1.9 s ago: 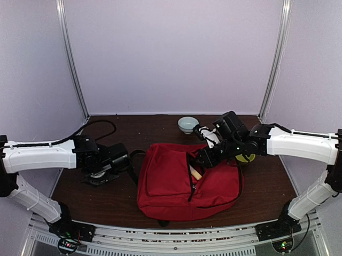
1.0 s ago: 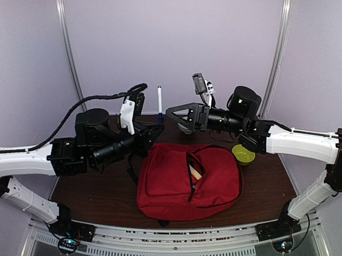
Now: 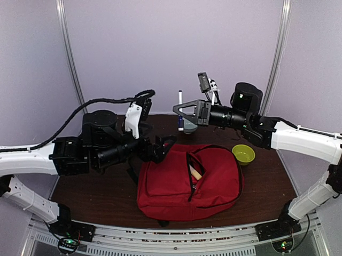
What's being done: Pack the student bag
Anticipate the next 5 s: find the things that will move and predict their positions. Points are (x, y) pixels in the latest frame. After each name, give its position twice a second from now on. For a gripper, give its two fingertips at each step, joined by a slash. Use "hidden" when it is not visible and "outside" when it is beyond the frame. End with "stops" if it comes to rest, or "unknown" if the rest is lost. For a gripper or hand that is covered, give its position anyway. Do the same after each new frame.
white marker with blue cap: (181, 110) (194, 162) (192, 173) (193, 174) (193, 174) (193, 174) (193, 174) (192, 173) (191, 172) hidden hidden
robot's left gripper: (153, 127)/(175, 138) (138, 166)/(159, 168) (139, 169)/(159, 171) (137, 169)/(157, 172) (164, 176)/(173, 191) (162, 179)/(168, 197) (157, 176)/(165, 193) (156, 176)/(164, 194) (178, 184)/(181, 202) (177, 186)/(178, 203) (178, 189)/(178, 189)
robot's right gripper: (174, 109)/(175, 109) (191, 165)/(192, 165) (187, 174)/(192, 175) (200, 160)/(208, 158) (197, 172)/(204, 167) (205, 214)/(202, 200) (189, 202)/(185, 194) (189, 194)/(189, 194) (188, 176)/(188, 175) (181, 167)/(181, 167) (183, 164)/(183, 164)

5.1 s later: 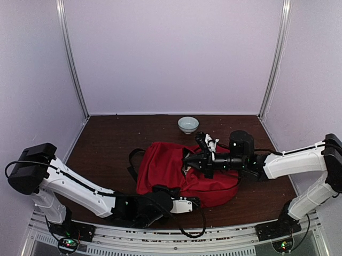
red backpack: (185, 175) (185, 173) (174, 180) stops
robot's left gripper: (179, 189)/(179, 189) (177, 185)/(177, 185) (151, 184)/(152, 190) (165, 185)/(168, 198) (168, 183)/(168, 183) (168, 188)/(168, 188) (165, 194)/(165, 194) (157, 171)/(171, 192) (161, 149)/(184, 164) (162, 166)/(163, 167) (159, 166)/(159, 166)
robot's right gripper: (184, 161)/(184, 160) (181, 153)/(181, 153) (167, 164)/(167, 164) (164, 159)/(164, 158) (166, 157)/(166, 157) (172, 141)/(172, 140) (178, 129)/(178, 129) (178, 127)/(178, 127) (177, 123)/(177, 123) (178, 124)/(178, 124) (175, 129)/(175, 129)

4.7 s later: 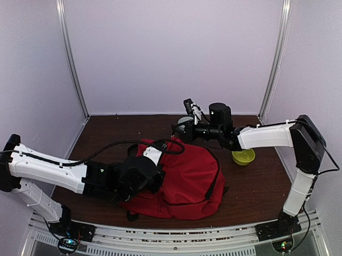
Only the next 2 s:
robot's left gripper: (162, 167)/(162, 167) (159, 166)/(159, 167) (145, 146)/(155, 150) (127, 151)/(140, 154) (121, 167)/(135, 169)
robot's right gripper: (175, 126)/(175, 126) (177, 131)/(178, 131) (200, 103)/(207, 102) (178, 160)/(184, 157) (165, 169)/(172, 165)

